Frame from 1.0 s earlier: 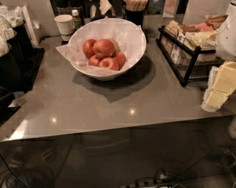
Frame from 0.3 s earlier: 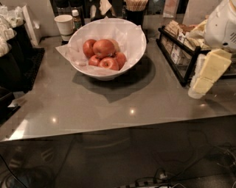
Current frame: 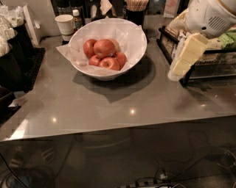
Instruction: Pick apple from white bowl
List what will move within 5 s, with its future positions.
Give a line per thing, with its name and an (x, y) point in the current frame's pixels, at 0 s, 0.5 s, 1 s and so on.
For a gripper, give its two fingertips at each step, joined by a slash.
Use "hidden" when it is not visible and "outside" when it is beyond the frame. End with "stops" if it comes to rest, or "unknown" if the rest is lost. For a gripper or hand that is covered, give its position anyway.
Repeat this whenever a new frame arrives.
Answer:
robot gripper with yellow fingers: (174, 77)/(170, 25) (153, 66)/(155, 21) (144, 63)/(149, 19) (133, 60)/(137, 20) (122, 58)/(125, 21) (114, 56)/(121, 20) (108, 55)/(117, 23) (106, 55)/(113, 28) (103, 55)/(111, 30) (102, 57)/(111, 34) (101, 58)/(110, 36)

